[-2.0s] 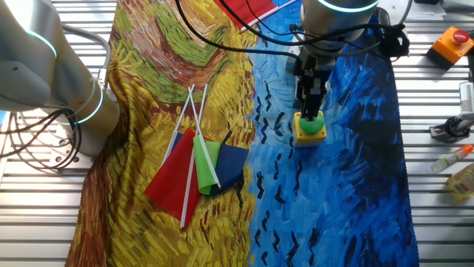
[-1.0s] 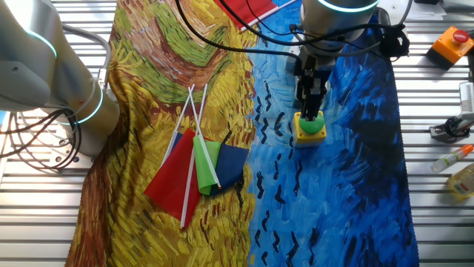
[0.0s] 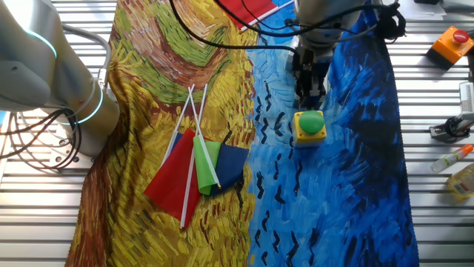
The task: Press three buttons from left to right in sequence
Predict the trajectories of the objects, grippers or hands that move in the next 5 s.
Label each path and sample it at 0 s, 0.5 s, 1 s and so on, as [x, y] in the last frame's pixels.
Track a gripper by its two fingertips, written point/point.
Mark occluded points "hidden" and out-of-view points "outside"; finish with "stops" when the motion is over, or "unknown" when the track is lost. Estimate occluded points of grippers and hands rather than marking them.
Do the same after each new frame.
gripper: [300, 88]/[304, 108] [302, 98]/[302, 99] [303, 98]/[303, 98] [305, 98]/[305, 98] [312, 99]/[312, 99] [333, 104]/[333, 104] [330, 103]/[330, 103] stops

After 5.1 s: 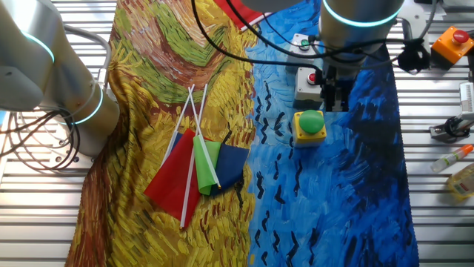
gripper: [329, 103]/[329, 103] [329, 104]/[329, 104] [329, 104]/[329, 104] [329, 104]/[329, 104] [328, 104]/[328, 104] [329, 106]/[329, 106] [329, 116]/[329, 116] [326, 118]/[326, 118] [324, 126]/[324, 126] [322, 123]/[322, 123] [318, 120]/[318, 120]

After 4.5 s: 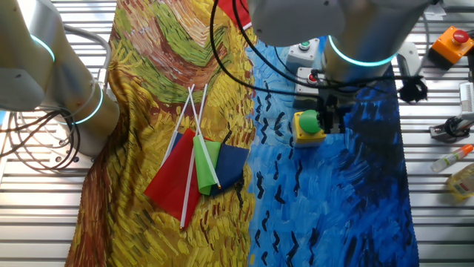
gripper: [322, 123]/[322, 123] [318, 120]/[318, 120] [318, 121]/[318, 121] [318, 121]/[318, 121] [318, 122]/[318, 122] [318, 120]/[318, 120] [318, 117]/[318, 117] [321, 110]/[321, 110] [321, 106]/[321, 106] [321, 107]/[321, 107] [319, 116]/[319, 116]

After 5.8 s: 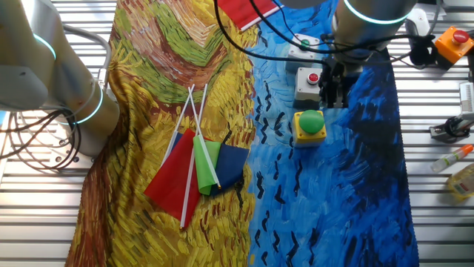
gripper: [323, 102]/[323, 102] [322, 94]/[322, 94] [323, 83]/[323, 83] stops

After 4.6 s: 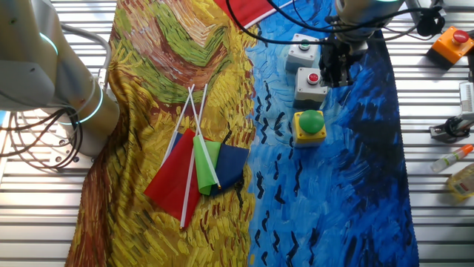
gripper: [323, 83]/[323, 83] [322, 82]/[322, 82] [319, 74]/[319, 74] [318, 67]/[318, 67] [316, 69]/[316, 69] [316, 69]/[316, 69] [316, 68]/[317, 70] [312, 62]/[317, 75] stops

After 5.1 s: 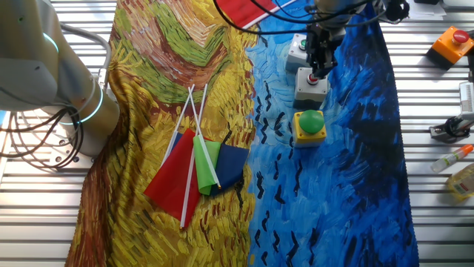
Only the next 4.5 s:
gripper: [310, 62]/[314, 75] [309, 62]/[313, 75] [309, 62]/[313, 75] [309, 63]/[313, 76] [309, 63]/[314, 76] [310, 60]/[314, 73] [309, 57]/[314, 71] [311, 55]/[315, 68] [312, 42]/[315, 56] [309, 35]/[311, 48]

